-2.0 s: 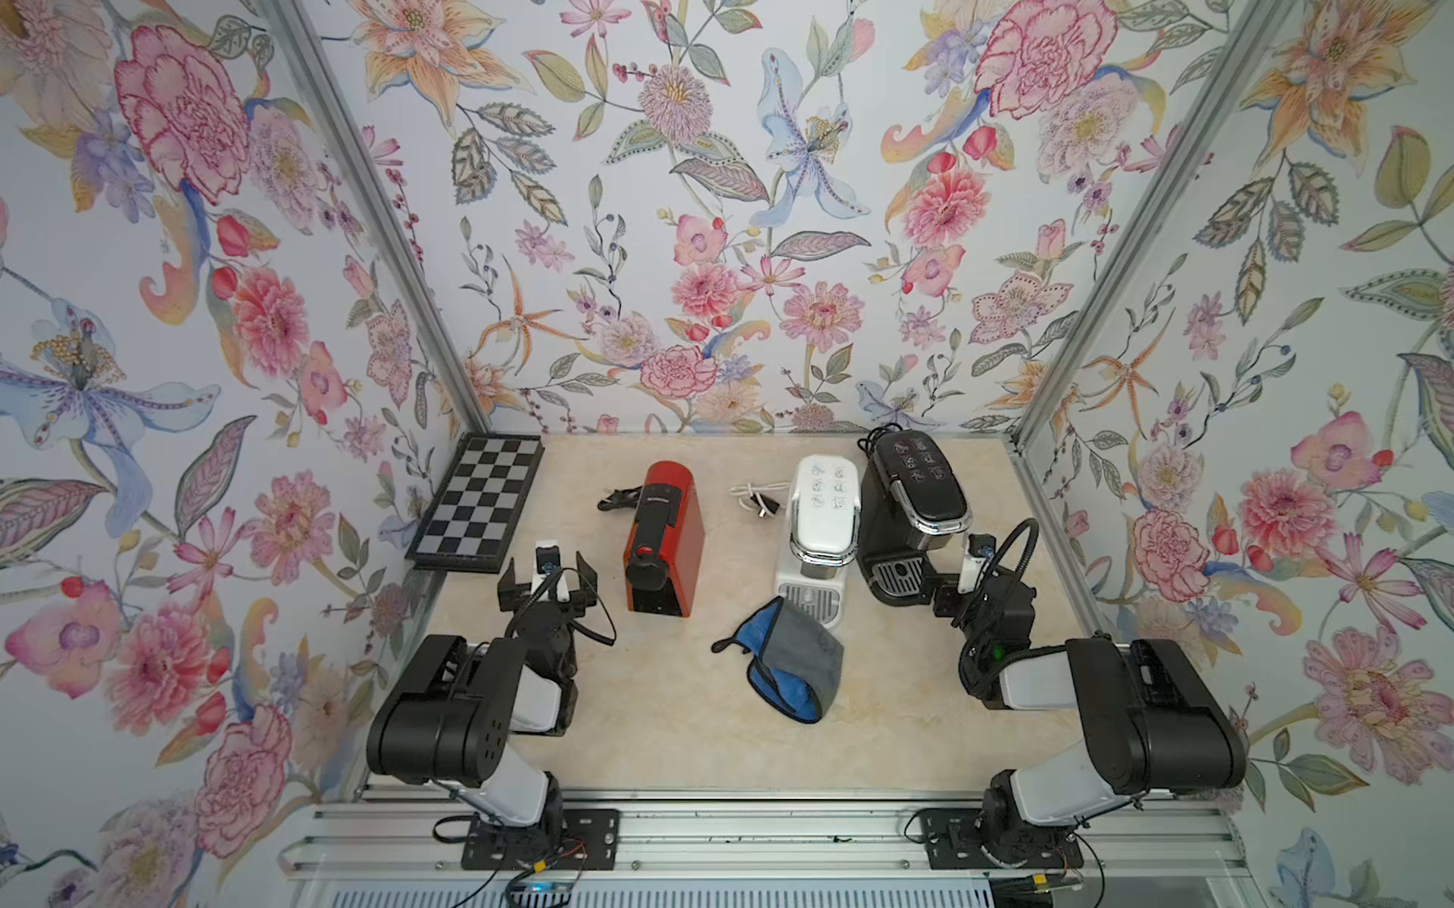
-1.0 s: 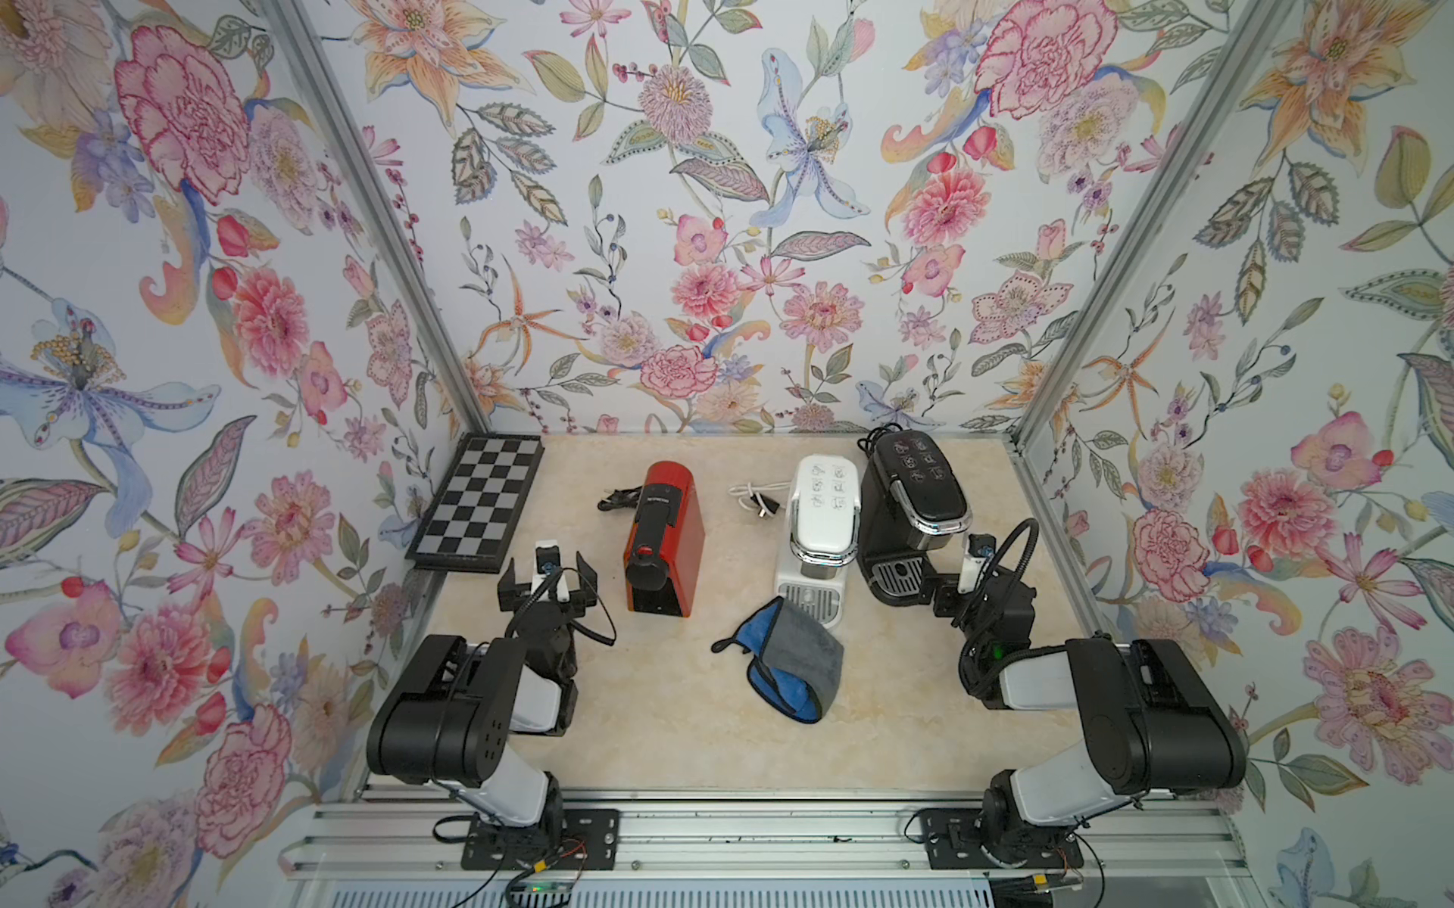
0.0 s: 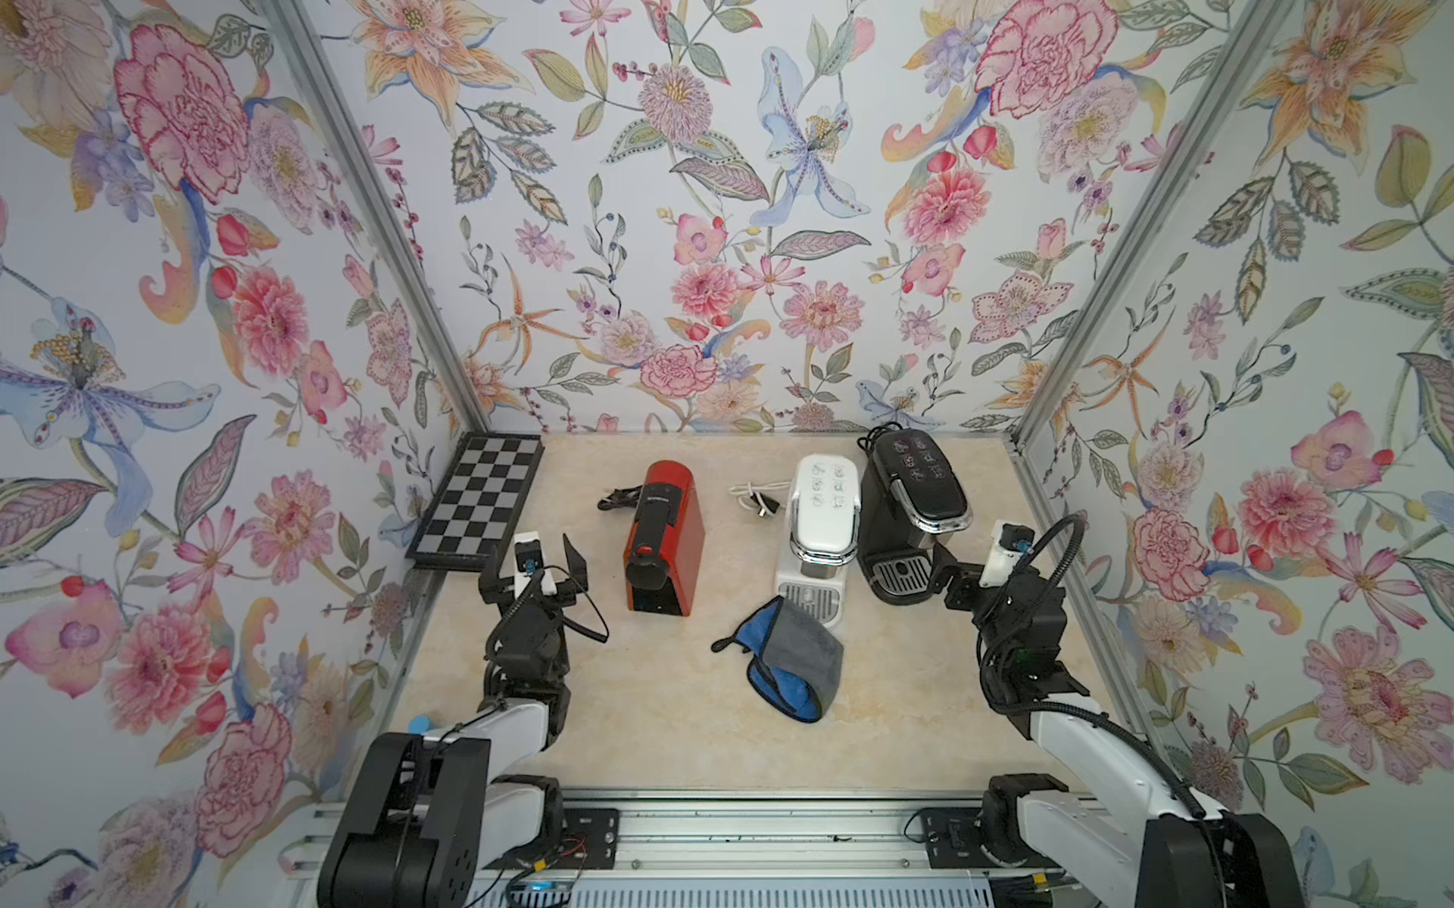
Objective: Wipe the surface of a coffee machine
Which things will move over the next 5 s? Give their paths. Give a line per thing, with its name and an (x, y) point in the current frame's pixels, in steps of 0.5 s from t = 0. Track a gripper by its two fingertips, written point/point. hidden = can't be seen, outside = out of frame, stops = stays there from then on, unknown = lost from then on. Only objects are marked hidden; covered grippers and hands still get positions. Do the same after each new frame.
blue and gray cloth: (786, 658) (786, 658) (786, 658) (786, 658) (784, 658) (780, 656) (770, 647) (759, 624) (734, 586) (738, 663) (738, 663)
robot's left gripper: (499, 548)/(564, 538) (518, 559)/(580, 549) (569, 580)/(622, 577) (576, 588)/(626, 586) (577, 588)/(627, 585) (580, 588)/(629, 585) (577, 584)/(627, 582) (578, 586)/(627, 583) (576, 567)/(627, 566) stops
robot's right gripper: (938, 546)/(997, 553) (870, 588)/(920, 588) (801, 674)/(849, 649) (786, 682)/(834, 652) (770, 679)/(815, 650) (783, 668)/(798, 659) (781, 654)/(793, 647) (766, 632)/(778, 624) (729, 552)/(742, 543) (700, 520)/(716, 508) (736, 623)/(782, 601)

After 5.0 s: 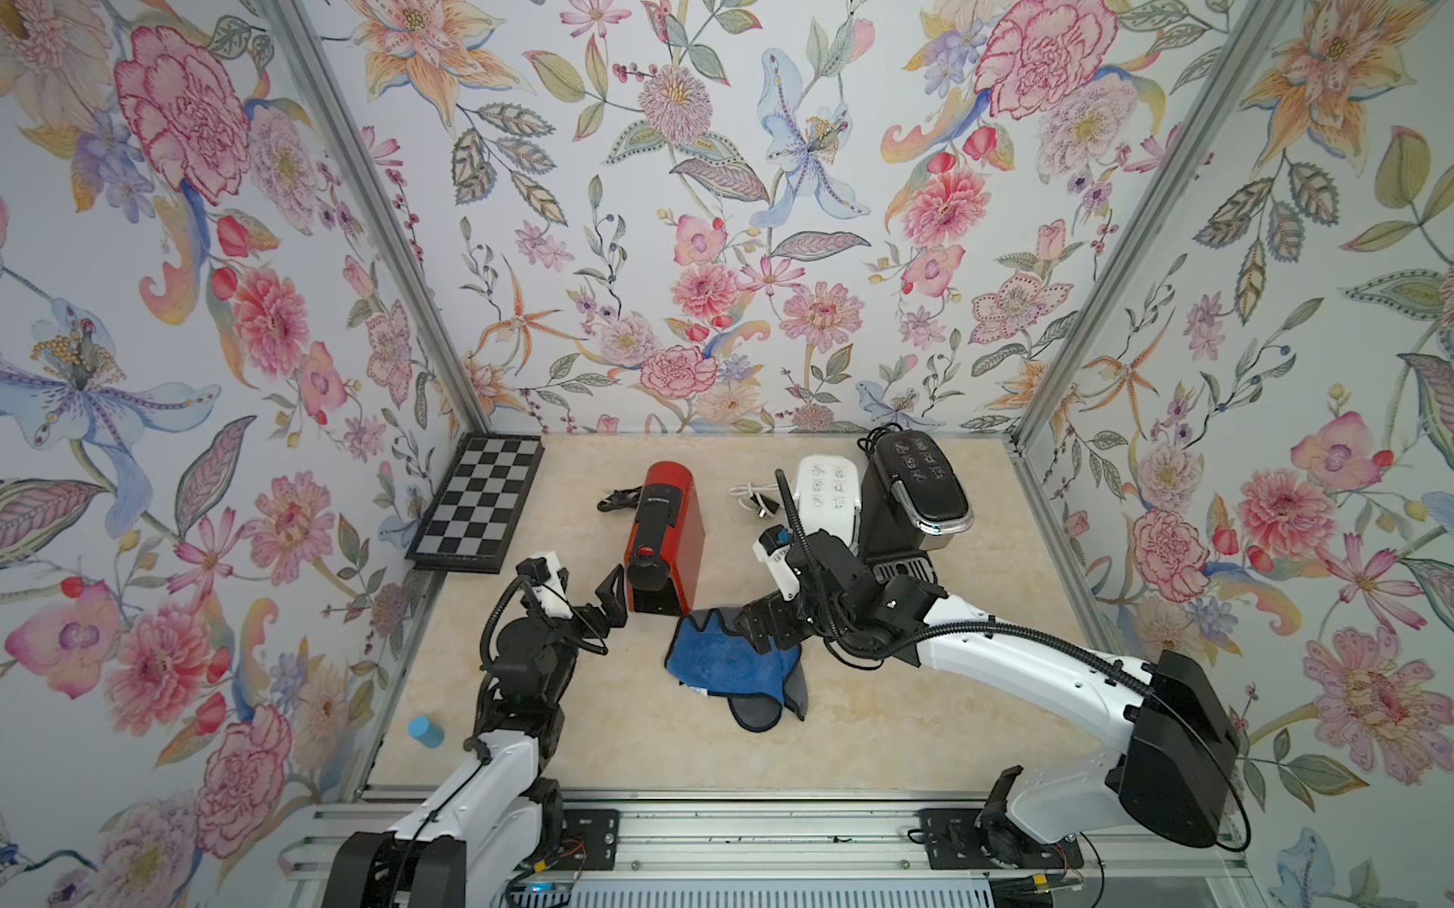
blue and gray cloth: (738, 663) (738, 663) (738, 661) (732, 647) (714, 600) (687, 548) (662, 511) (666, 483) stops
robot's left gripper: (570, 571)/(622, 568) (570, 571)/(622, 569) (570, 572)/(622, 570) (570, 572)/(622, 570) (570, 572)/(622, 570) (573, 576)/(623, 573) (578, 581)/(628, 578) (581, 584)/(630, 581) (585, 580)/(634, 577) (592, 583)/(637, 579) (615, 591)/(654, 588)
robot's right gripper: (736, 623)/(782, 601) (738, 668)/(790, 645) (737, 674)/(789, 650) (754, 661)/(757, 660) (725, 599)/(729, 597) (687, 532)/(691, 529) (661, 496)/(665, 494) (671, 468)/(675, 467) stops

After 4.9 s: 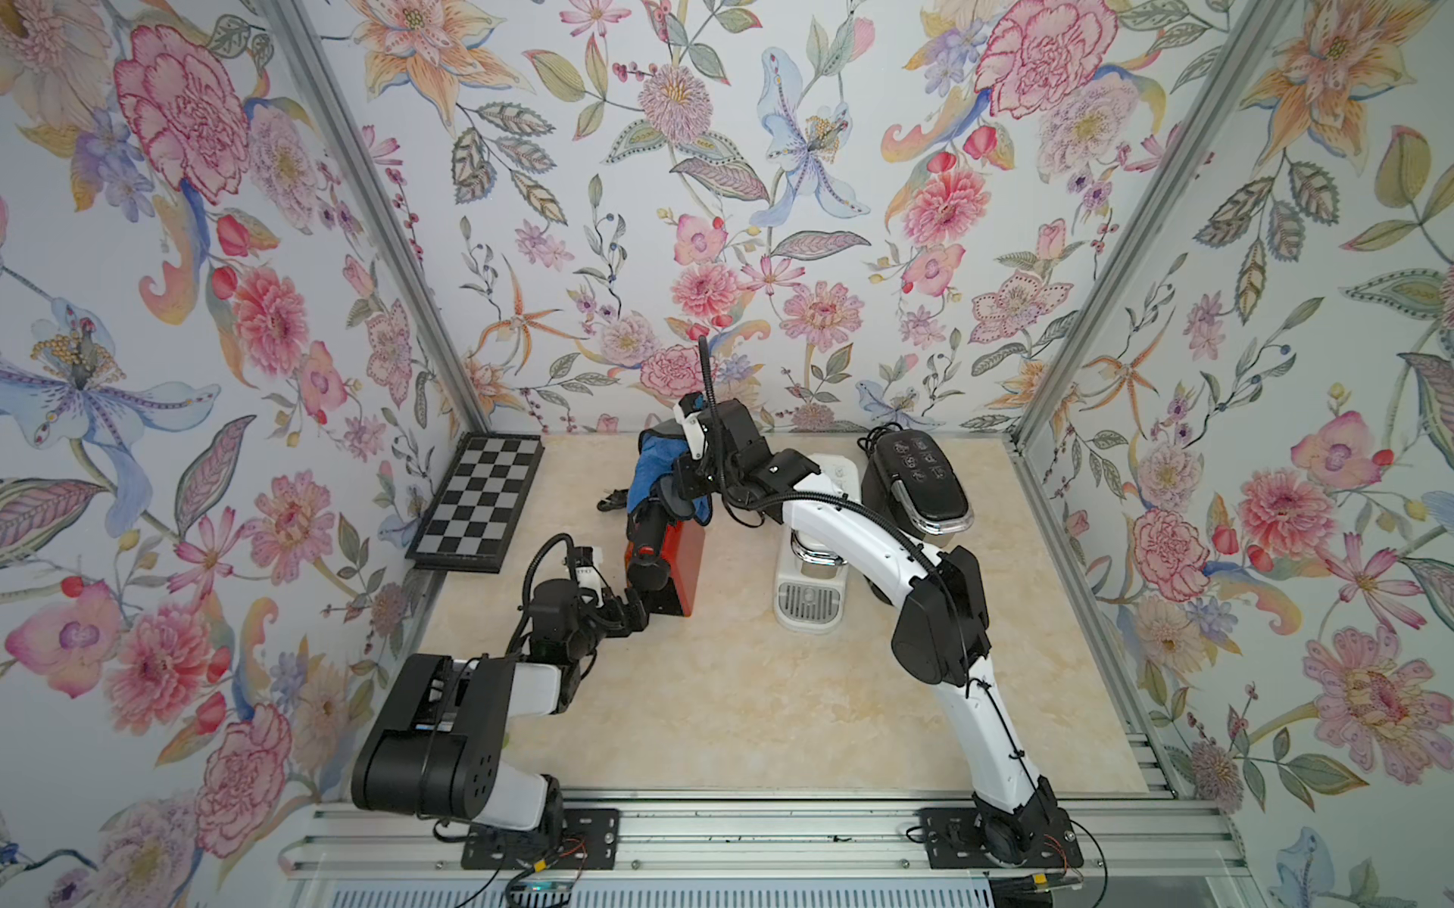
blue and gray cloth: (668, 479) (691, 470) (704, 499) (709, 556) (710, 579) (697, 564) (700, 542) (711, 560) (707, 543) (702, 523) (713, 537)
robot's left gripper: (614, 591)/(654, 588) (616, 586)/(650, 585) (625, 584)/(650, 583) (631, 582)/(648, 582) (631, 582)/(646, 582) (630, 582)/(644, 582) (632, 582)/(646, 582) (634, 582)/(649, 583) (634, 582)/(649, 583) (643, 585)/(657, 586) (648, 582)/(662, 584)
robot's right gripper: (671, 469)/(675, 468) (692, 470)/(695, 469) (697, 502)/(700, 501) (700, 550)/(704, 549) (700, 573)/(704, 572) (684, 558)/(689, 556) (687, 530)/(692, 529) (702, 558)/(706, 557) (695, 546)/(701, 544) (691, 504)/(697, 503) (704, 525)/(710, 524)

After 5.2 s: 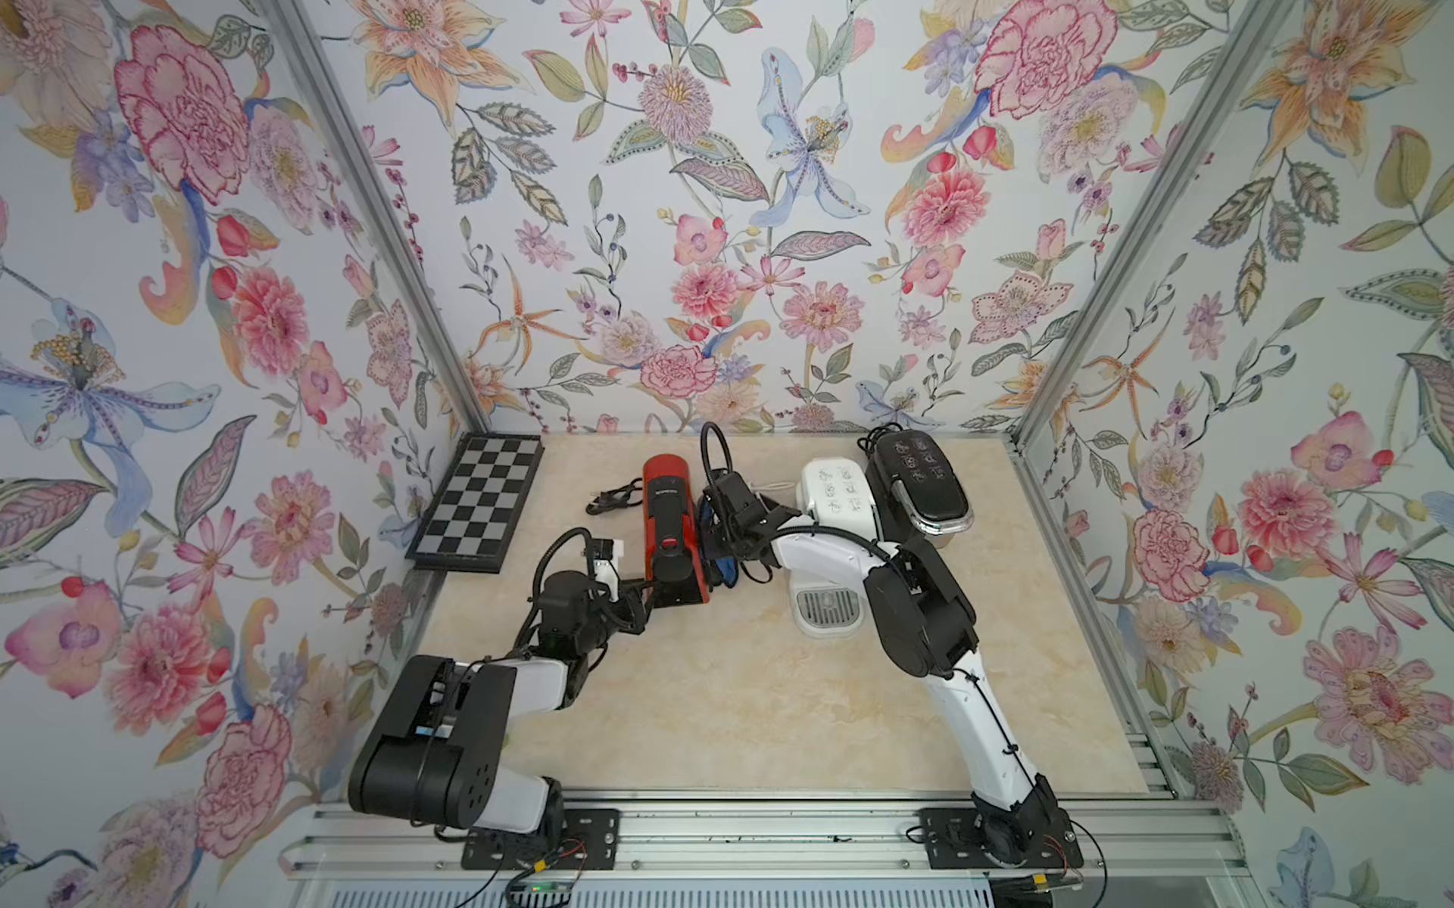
blue and gray cloth: (718, 543) (711, 570) (704, 577) (687, 523) (668, 467) (686, 474) (697, 495) (705, 526) (706, 545) (702, 542) (713, 583)
robot's left gripper: (647, 583)/(660, 584) (634, 580)/(650, 580) (624, 573)/(637, 574) (623, 573)/(633, 574) (619, 572)/(628, 573) (619, 572)/(628, 573) (619, 573)/(627, 573) (613, 582)/(622, 582) (618, 587)/(626, 588) (631, 594)/(640, 595) (644, 594)/(653, 595)
robot's right gripper: (706, 537)/(712, 536) (698, 559)/(705, 558) (690, 570)/(697, 568) (692, 514)/(699, 513) (688, 460)/(694, 460) (677, 465)/(682, 465) (686, 490)/(691, 489) (691, 524)/(696, 522) (698, 542)/(703, 540) (684, 526)/(689, 524) (709, 607)/(714, 605)

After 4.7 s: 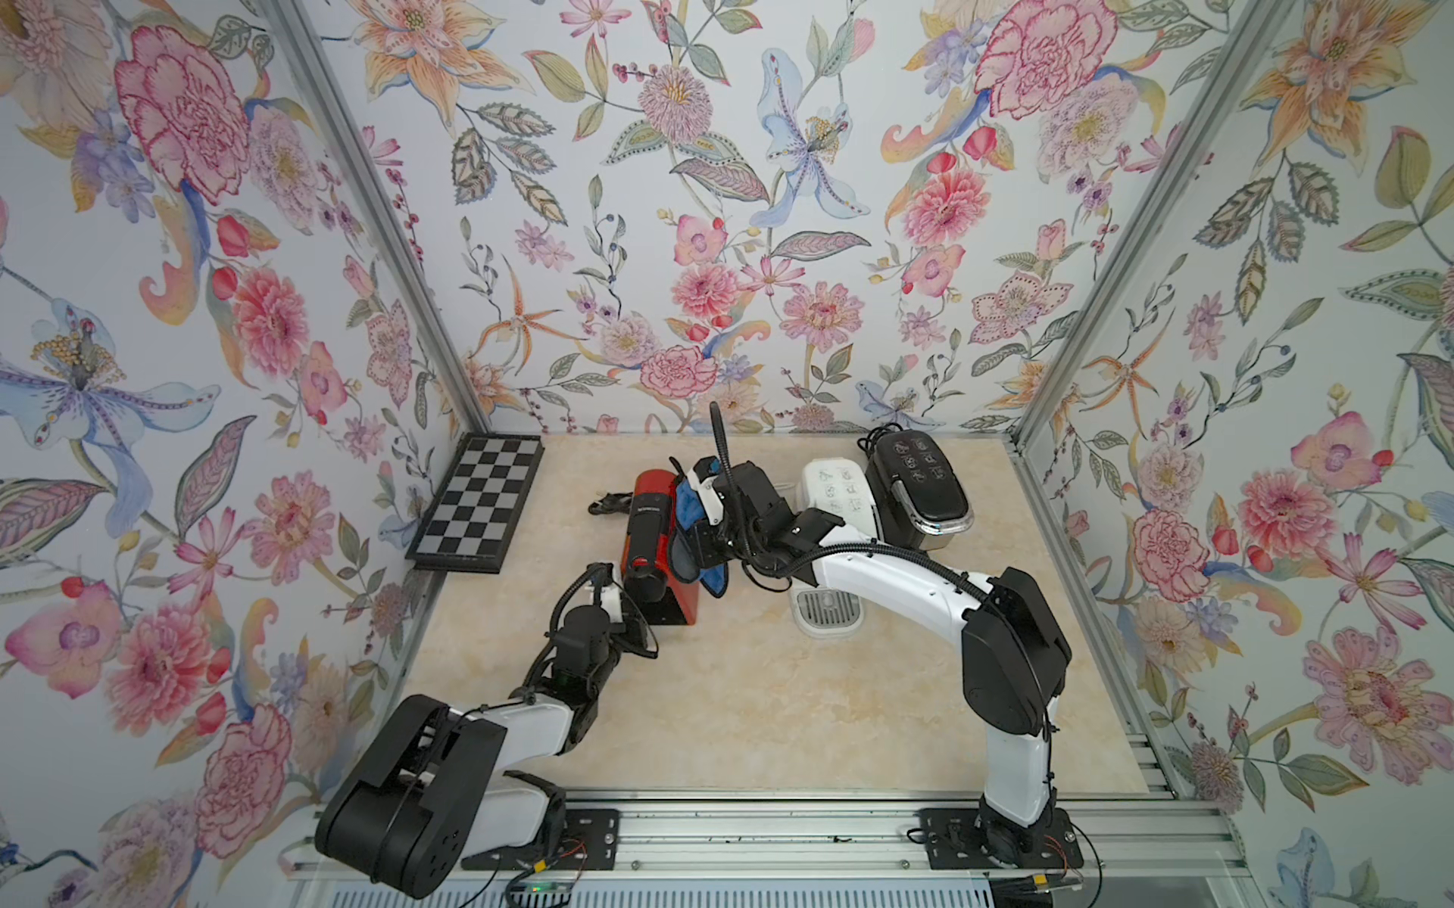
blue and gray cloth: (700, 538) (722, 613) (726, 620) (734, 647) (739, 681) stops
red coffee machine: (659, 547) (675, 547) (681, 552) (690, 557) (712, 564) stops
robot's left gripper: (634, 595)/(643, 596) (648, 593)/(657, 594) (654, 598)/(662, 598) (662, 604)/(671, 605) (680, 610)/(689, 612) (685, 622)/(710, 629) (672, 556)/(699, 564) (706, 485)/(731, 494) (746, 546)/(764, 556) (747, 508)/(770, 518) (755, 484)/(778, 492)
robot's right gripper: (685, 539)/(690, 537) (711, 611)/(716, 609) (711, 588)/(717, 587) (726, 654)/(731, 652) (719, 681)/(724, 679) (732, 657)/(737, 656) (743, 659)/(748, 658) (744, 659)/(749, 658) (741, 662)/(746, 661) (741, 659)/(745, 658) (753, 645)/(758, 645)

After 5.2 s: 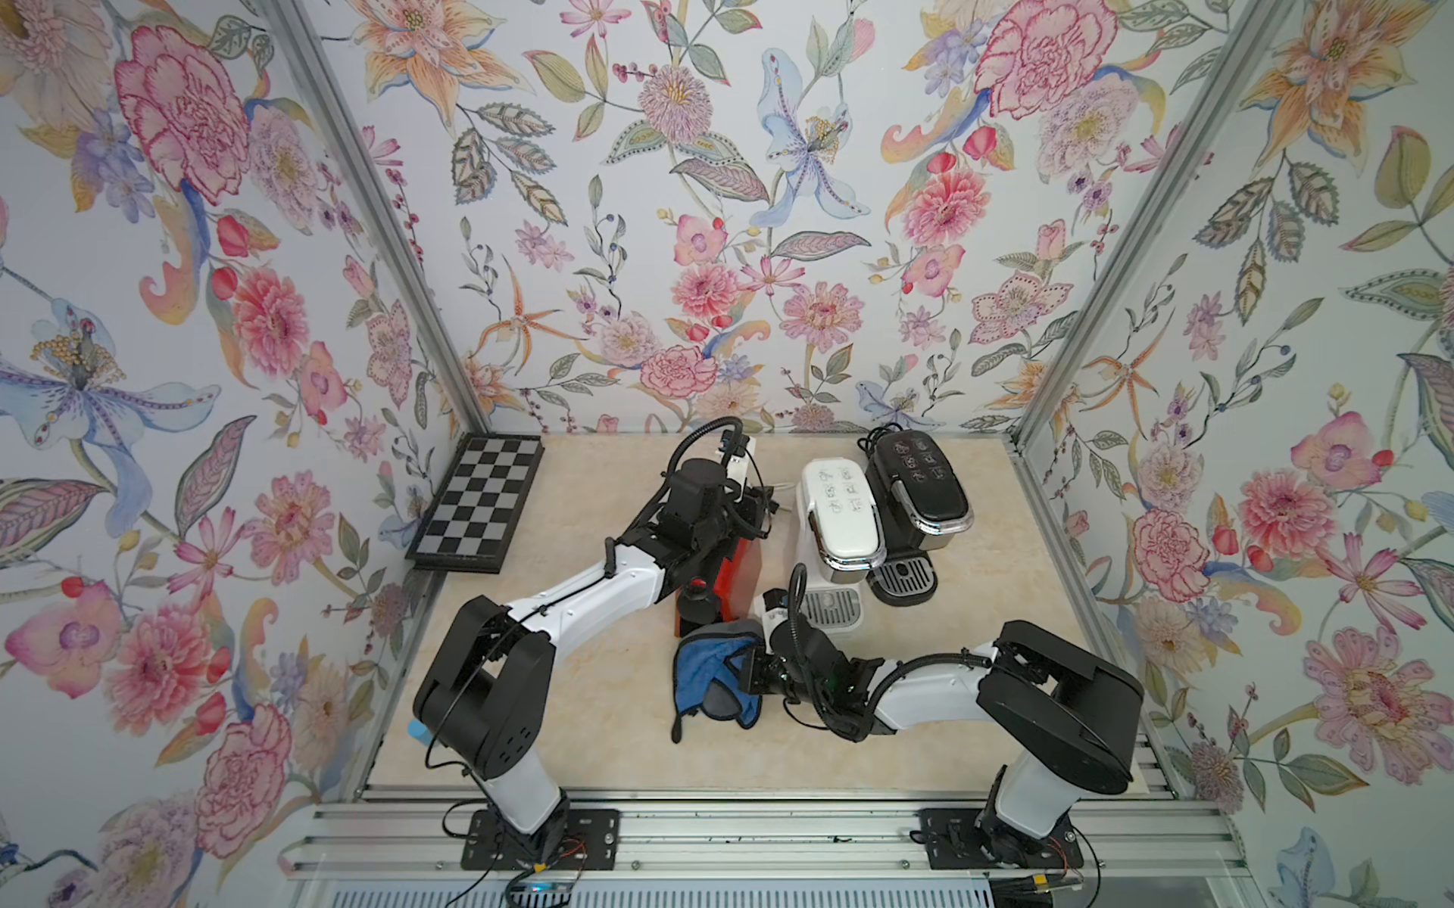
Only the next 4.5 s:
blue and gray cloth: (718, 676) (679, 673) (691, 649) (697, 646) (704, 644) (705, 641) (706, 640) (709, 638) (714, 649) (751, 651)
robot's left gripper: (746, 482)/(770, 490) (731, 480)/(755, 487) (730, 485)/(752, 492) (728, 488)/(751, 494) (727, 493)/(749, 500) (726, 495)/(749, 501) (723, 501)/(745, 507) (720, 505)/(743, 510) (713, 514)/(736, 521) (695, 527)/(721, 535)
robot's right gripper: (724, 658)/(728, 658) (677, 666)/(680, 667) (695, 625)/(698, 626) (702, 627)/(705, 628) (714, 622)/(717, 624) (711, 607)/(715, 608) (716, 623)/(719, 625) (714, 604)/(718, 605) (718, 622)/(721, 623) (752, 623)/(756, 624)

